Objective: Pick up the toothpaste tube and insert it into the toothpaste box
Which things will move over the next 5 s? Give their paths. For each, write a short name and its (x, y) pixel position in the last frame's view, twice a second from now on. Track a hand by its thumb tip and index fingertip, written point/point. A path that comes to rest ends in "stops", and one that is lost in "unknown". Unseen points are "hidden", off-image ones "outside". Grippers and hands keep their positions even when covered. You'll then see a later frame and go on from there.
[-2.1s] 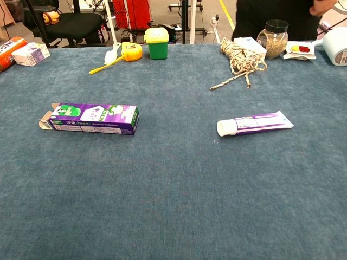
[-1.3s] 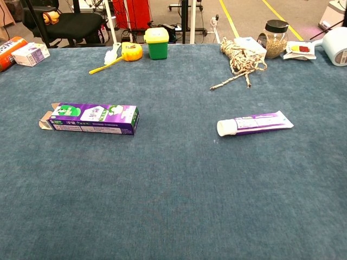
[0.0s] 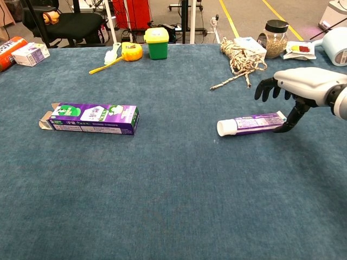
purple and white toothpaste tube: (255, 124) (255, 124) (253, 123) (251, 118) (258, 103) (289, 81) (312, 73) (316, 70) (316, 68) (315, 68) (313, 70)
purple toothpaste box: (92, 119) (92, 119) (92, 119) (92, 119) (92, 119) (92, 119) (92, 119) (92, 119) (93, 119) (102, 130) (115, 142)
left robot hand: outside outside outside outside outside outside (44, 125)/(81, 71) (47, 131)/(82, 82) (38, 149)/(76, 102) (33, 171)/(82, 120) (38, 171)/(91, 117)
right robot hand: (274, 131)/(256, 99) (266, 133)/(251, 107) (260, 131)/(250, 112) (256, 124)/(250, 109) (264, 110)/(259, 94) (296, 88)/(291, 71) (320, 79)/(316, 62) (324, 77)/(319, 59) (323, 75)/(318, 58) (322, 75)/(317, 58) (320, 77)/(315, 60)

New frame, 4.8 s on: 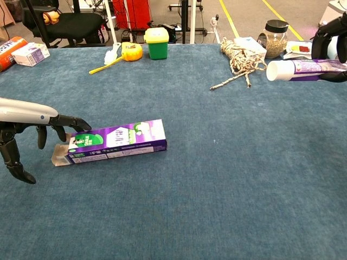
purple and white toothpaste tube: (313, 70) (313, 71) (312, 73) (311, 73) (310, 74) (311, 75) (318, 73) (323, 73) (320, 74) (314, 74) (311, 74)
purple toothpaste box: (114, 142) (117, 142) (117, 142) (117, 143) (125, 153) (127, 155) (127, 155) (127, 155) (117, 150) (106, 143) (100, 139)
left robot hand: (35, 183)/(90, 129) (42, 153)/(92, 100) (42, 158)/(91, 109) (34, 175)/(88, 127) (31, 197)/(97, 144) (43, 181)/(103, 135) (82, 194)/(145, 147) (129, 206)/(184, 164) (133, 179)/(176, 142) (101, 150)/(142, 116) (71, 128)/(120, 92)
right robot hand: (320, 77)/(315, 60) (320, 78)/(316, 61) (319, 80)/(315, 62) (319, 80)/(314, 63) (317, 81)/(313, 63) (317, 82)/(313, 65) (324, 80)/(321, 63) (329, 80)/(326, 63) (326, 80)/(323, 64) (320, 81)/(317, 64) (317, 80)/(314, 63)

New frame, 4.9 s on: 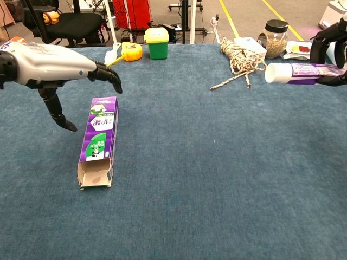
purple and white toothpaste tube: (310, 74) (313, 73) (319, 72) (323, 71) (325, 70) (322, 70) (307, 72) (288, 83) (273, 81) (264, 77) (258, 78)
purple toothpaste box: (100, 139) (100, 139) (100, 139) (96, 140) (89, 131) (87, 105) (111, 95) (143, 96) (153, 96) (164, 98) (171, 96)
left robot hand: (76, 130)/(121, 93) (54, 121)/(118, 92) (70, 137)/(132, 112) (77, 143)/(128, 126) (73, 133)/(106, 120) (72, 113)/(99, 93) (96, 104)/(118, 78) (127, 106)/(146, 77) (139, 107)/(155, 77) (150, 109)/(164, 79) (158, 107)/(171, 77)
right robot hand: (317, 81)/(314, 63) (319, 80)/(316, 63) (325, 78)/(322, 62) (329, 77)/(326, 61) (331, 77)/(328, 60) (328, 77)/(325, 60) (313, 80)/(309, 62) (292, 90)/(287, 71) (277, 88)/(272, 69) (267, 83)/(263, 64) (261, 84)/(257, 66)

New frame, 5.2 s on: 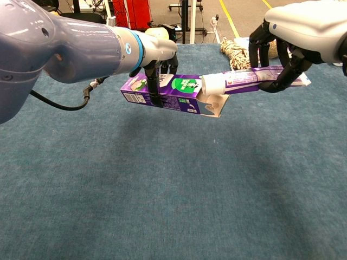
purple and white toothpaste tube: (255, 80) (255, 85) (256, 87) (256, 86) (252, 85) (243, 85) (227, 86) hidden hidden hidden hidden
purple toothpaste box: (172, 95) (176, 96) (182, 96) (188, 97) (198, 96) (206, 96) (211, 94) (206, 91) (180, 84) (145, 92) (146, 104)
left robot hand: (160, 106)/(172, 76) (163, 108)/(175, 77) (169, 112)/(179, 79) (177, 114)/(183, 81) (188, 114)/(190, 82) (197, 114)/(198, 82) (205, 111)/(204, 80) (201, 106)/(200, 77) (173, 99)/(174, 71) (140, 104)/(145, 78) (139, 111)/(150, 84)
right robot hand: (259, 87)/(254, 68) (258, 91)/(254, 73) (259, 94)/(254, 75) (259, 94)/(256, 75) (258, 94)/(253, 74) (254, 97)/(245, 71) (248, 85)/(231, 48) (258, 84)/(235, 22) (286, 67)/(262, 1) outside outside

